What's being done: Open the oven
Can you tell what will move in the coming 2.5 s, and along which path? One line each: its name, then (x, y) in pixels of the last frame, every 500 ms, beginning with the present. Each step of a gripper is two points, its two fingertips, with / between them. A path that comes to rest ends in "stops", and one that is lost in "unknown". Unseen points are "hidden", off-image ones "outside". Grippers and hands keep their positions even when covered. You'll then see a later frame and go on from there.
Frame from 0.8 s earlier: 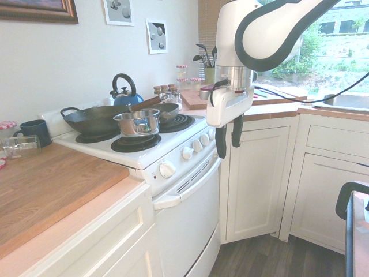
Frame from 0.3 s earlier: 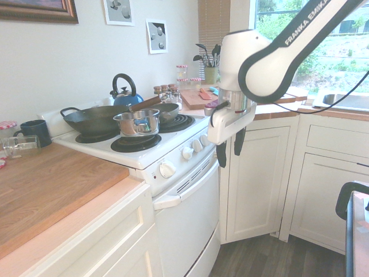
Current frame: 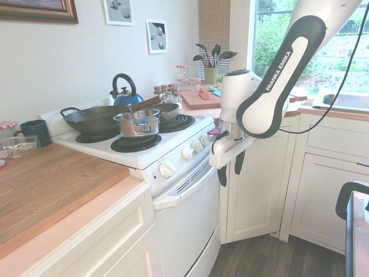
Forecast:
white oven door: (189, 220) (189, 220) (189, 220) (196, 224) (212, 231) (221, 237)
robot gripper: (224, 186)/(238, 174) (203, 185)/(217, 175) (190, 187)/(203, 177) (208, 198)/(219, 187) (248, 209)/(257, 197) (270, 211)/(278, 199)

